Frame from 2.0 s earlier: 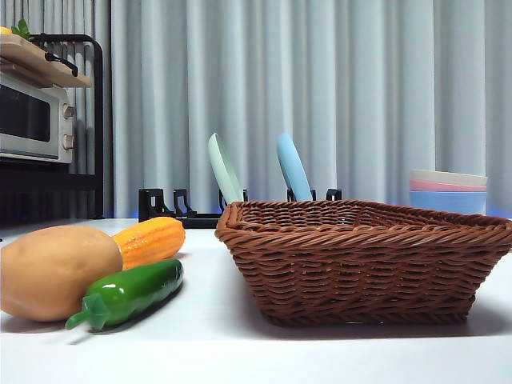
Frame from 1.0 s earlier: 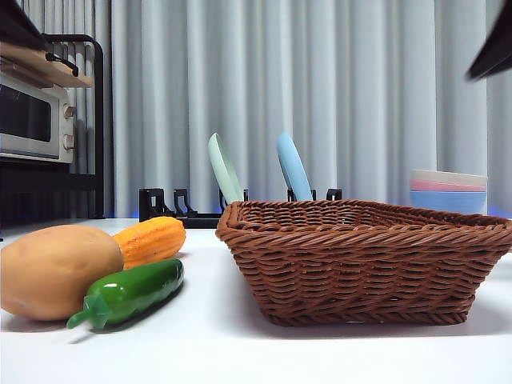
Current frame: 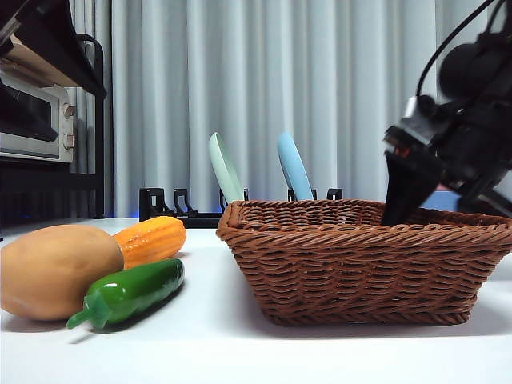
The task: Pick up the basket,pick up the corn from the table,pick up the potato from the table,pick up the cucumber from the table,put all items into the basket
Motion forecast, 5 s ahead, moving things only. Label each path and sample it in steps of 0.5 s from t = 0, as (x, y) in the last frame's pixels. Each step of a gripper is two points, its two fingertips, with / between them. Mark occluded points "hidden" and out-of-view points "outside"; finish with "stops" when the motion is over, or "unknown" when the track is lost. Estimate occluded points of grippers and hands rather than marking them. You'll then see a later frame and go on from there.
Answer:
brown wicker basket: (365, 261) (385, 186) (379, 117) (378, 117) (297, 155) (247, 138) (221, 61) (280, 142) (295, 123) (320, 125) (323, 126)
orange-yellow corn cob: (141, 244) (141, 244) (141, 242) (137, 202) (162, 2) (245, 93) (234, 42) (301, 126) hidden hidden hidden
green pepper-like cucumber: (130, 294) (130, 294) (130, 294) (130, 294) (134, 293) (134, 293) (134, 293) (134, 293) (134, 293) (134, 293) (142, 294)
left gripper: (105, 97)/(56, 138) (126, 125)/(78, 157) (176, 232)/(124, 239) (163, 219)/(122, 205) (180, 0)/(132, 8) (270, 100)/(222, 102) outside outside outside (113, 191)/(7, 197) (115, 265)/(14, 262)
right gripper: (382, 230)/(424, 236) (411, 156)/(424, 161) (406, 85)/(417, 90) (404, 86)/(415, 90) (338, 119)/(349, 123) (307, 101)/(317, 106) (296, 47)/(306, 53) (338, 107)/(349, 113) (345, 96)/(355, 102) (364, 102)/(374, 107) (365, 103)/(374, 107)

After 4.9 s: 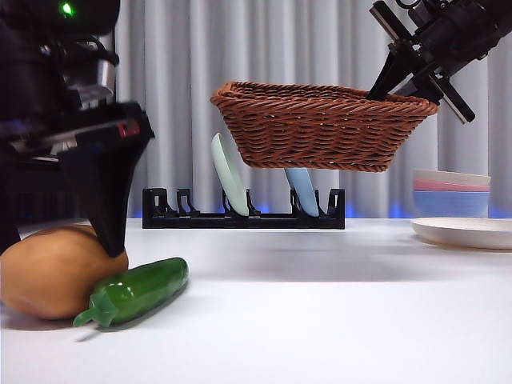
brown wicker basket: (322, 126) (320, 128) (294, 138) (243, 140) (252, 154) (275, 177) (295, 157) (299, 156) (305, 155) (260, 155) (225, 161)
orange-yellow corn cob: hidden hidden hidden hidden hidden (258, 167) (280, 150) hidden (291, 148) hidden hidden
tan potato: (61, 273) (50, 270) hidden (211, 68) (226, 123) (250, 153) (277, 139) (280, 137) (285, 136) (239, 132) (208, 130)
green pepper-like cucumber: (135, 293) (164, 296) (164, 296) (164, 296) (164, 296) (164, 296) (164, 296) (154, 275) (122, 206) hidden (210, 140)
left gripper: (116, 256)/(18, 258) (111, 291)/(4, 276) outside (245, 74)/(185, 75) (254, 120)/(198, 117) outside outside (237, 240)/(138, 241) (180, 200)/(124, 195) outside (226, 114)/(186, 114)
right gripper: (365, 102)/(374, 107) (362, 105)/(372, 109) (339, 110)/(350, 115) (297, 105)/(308, 110) (303, 118)/(313, 123) (322, 147)/(332, 152) (345, 139)/(355, 144) (348, 137)/(358, 142) (355, 136)/(364, 141) (317, 132)/(327, 136) (287, 132)/(297, 137)

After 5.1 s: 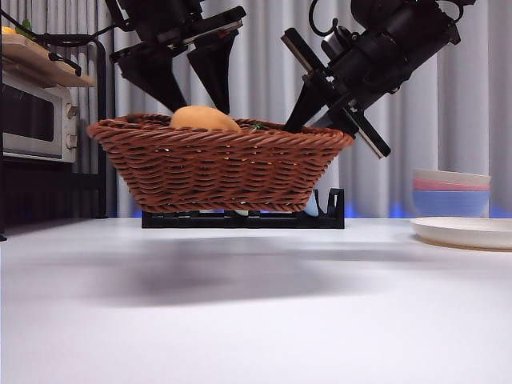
brown wicker basket: (220, 162) (234, 209) (237, 242) stops
orange-yellow corn cob: hidden (222, 197) (227, 228) (224, 233) stops
tan potato: (205, 130) (218, 183) (226, 216) (229, 220) stops
green pepper-like cucumber: (210, 140) (237, 184) (247, 217) (249, 222) stops
right gripper: (282, 134)/(293, 138) (298, 177)/(308, 181) (319, 149)/(343, 159) (341, 63)/(387, 84) outside outside outside outside outside outside outside

